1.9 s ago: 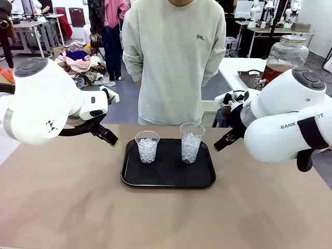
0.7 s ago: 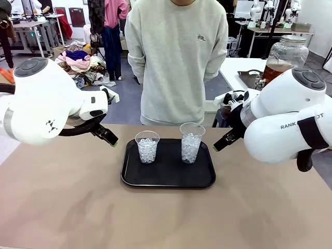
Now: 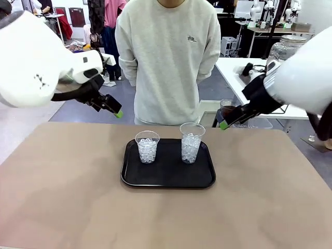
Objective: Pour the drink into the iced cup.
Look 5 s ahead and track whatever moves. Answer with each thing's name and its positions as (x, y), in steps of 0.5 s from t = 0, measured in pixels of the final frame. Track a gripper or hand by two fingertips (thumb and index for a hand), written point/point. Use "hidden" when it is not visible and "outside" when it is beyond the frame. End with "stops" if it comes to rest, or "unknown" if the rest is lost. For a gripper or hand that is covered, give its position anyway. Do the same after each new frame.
hand on the left: outside outside outside outside outside outside outside outside (144, 123)/(140, 126) (136, 111)/(133, 116) (143, 109)/(141, 123)
robot's left gripper: (119, 116)/(101, 109) (114, 112)/(97, 112) (110, 113)/(93, 115) (111, 112)/(93, 115) (107, 100)/(92, 113) (106, 94)/(96, 112) (111, 93)/(104, 112) stops
robot's right gripper: (239, 123)/(222, 128) (245, 120)/(230, 116) (246, 121)/(233, 116) (245, 120)/(231, 113) (247, 117)/(237, 99) (246, 121)/(242, 97) (242, 118)/(241, 95) stops

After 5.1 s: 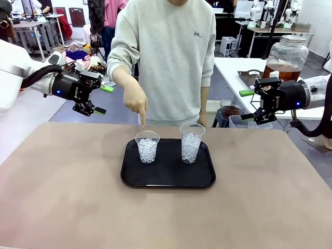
hand on the left: (145, 109)/(143, 126) (144, 115)/(143, 134) (145, 114)/(143, 133) (146, 112)/(144, 129) (148, 109)/(145, 127) stops
hand on the right: (198, 124)/(201, 128) (197, 121)/(199, 126) (199, 123)/(201, 128) (203, 126)/(205, 129) (205, 127)/(207, 130) stops
robot's left gripper: (112, 92)/(106, 112) (112, 92)/(106, 112) (112, 92)/(106, 112) (112, 93)/(107, 111) (106, 101)/(106, 110) (106, 102)/(105, 111) (106, 109)/(108, 113) (107, 128)/(110, 123) (109, 130)/(112, 124) (110, 131)/(113, 124) (116, 139)/(118, 127)

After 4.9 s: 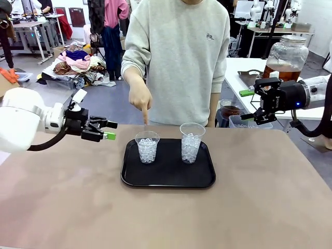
hand on the left: (149, 108)/(146, 126) (149, 109)/(146, 126) (145, 97)/(145, 108) (145, 98)/(143, 103) (142, 119)/(140, 121) (143, 124)/(141, 127) stops
robot's left gripper: (115, 137)/(117, 126) (119, 146)/(121, 132) (119, 146)/(121, 132) (123, 149)/(125, 135) (128, 151)/(130, 137) (132, 153)/(134, 139) (135, 153)/(136, 140) (136, 154)/(138, 141) (140, 153)/(142, 140) (143, 153)/(144, 140) (146, 154)/(148, 140)

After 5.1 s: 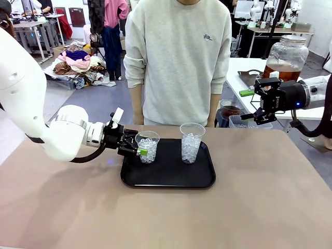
short clear plastic cup with ice: (147, 147) (149, 147) (150, 146) (151, 143) (155, 122) (160, 112) stops
hand on the left: (143, 124)/(140, 127) (143, 124)/(141, 127) (144, 124)/(141, 127) (144, 124)/(141, 127) (142, 123)/(140, 126) (145, 118)/(142, 121) (160, 93)/(159, 99) (172, 79)/(168, 84) (174, 92)/(158, 93) (172, 96)/(156, 99) (170, 101)/(154, 106)
hand on the right: (206, 127)/(209, 130) (207, 127)/(209, 130) (207, 127)/(209, 130) (207, 127)/(209, 130) (207, 127)/(209, 130) (207, 127)/(209, 130) (206, 126)/(208, 130) (205, 126)/(208, 130) (203, 126)/(205, 129) (200, 124)/(203, 128) (197, 123)/(200, 127)
robot's left gripper: (147, 153)/(148, 140) (152, 152)/(152, 140) (154, 153)/(154, 142) (156, 148)/(156, 138) (160, 124)/(159, 115) (165, 116)/(164, 108) stops

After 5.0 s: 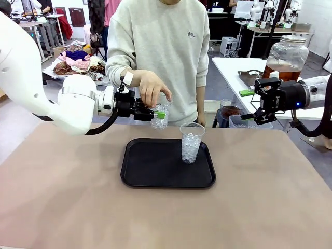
short clear plastic cup with ice: (160, 112) (160, 112) (160, 111) (159, 110) (157, 110) (154, 110) (152, 110) (152, 109) (173, 105) (208, 99) (242, 94)
hand on the left: (170, 101)/(154, 106) (170, 101)/(154, 107) (170, 101)/(154, 107) (169, 100)/(153, 106) (168, 99)/(151, 105) (164, 100)/(148, 107) (163, 99)/(146, 106) (164, 98)/(147, 104) (184, 94)/(172, 99) (217, 89)/(214, 90) (250, 83)/(255, 81)
hand on the right: (197, 123)/(200, 127) (199, 124)/(202, 128) (200, 124)/(203, 128) (198, 125)/(201, 128) (197, 125)/(200, 128) (195, 125)/(198, 128) (195, 125)/(198, 128) (200, 125)/(203, 128) (210, 117)/(215, 119) (223, 106)/(230, 104) (235, 94)/(245, 89)
robot's left gripper: (164, 116)/(163, 108) (164, 116)/(163, 108) (164, 116)/(163, 107) (162, 117)/(161, 106) (147, 120)/(147, 110) (115, 129)/(119, 117) (99, 138)/(103, 124) stops

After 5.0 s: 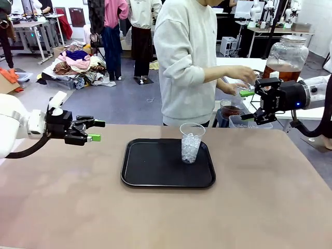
short clear plastic cup with ice: (242, 94) (250, 95) (250, 95) (250, 95) (250, 95) (251, 95) (251, 95) (250, 95) (249, 94) (241, 92) (236, 80)
hand on the left: (250, 83)/(255, 81) (260, 76)/(263, 72) (261, 75)/(265, 72) (264, 75)/(267, 72) (265, 76)/(268, 73) (265, 77)/(269, 74) (265, 77)/(269, 74) (264, 76)/(267, 73) (261, 77)/(265, 70) (254, 78)/(260, 72) (240, 79)/(242, 86)
hand on the right: (235, 94)/(245, 89) (243, 94)/(253, 91) (244, 95)/(254, 91) (244, 95)/(254, 91) (244, 95)/(254, 91) (244, 95)/(254, 91) (244, 95)/(254, 91) (244, 95)/(254, 91) (242, 94)/(252, 90) (234, 92)/(245, 88) (229, 78)/(242, 75)

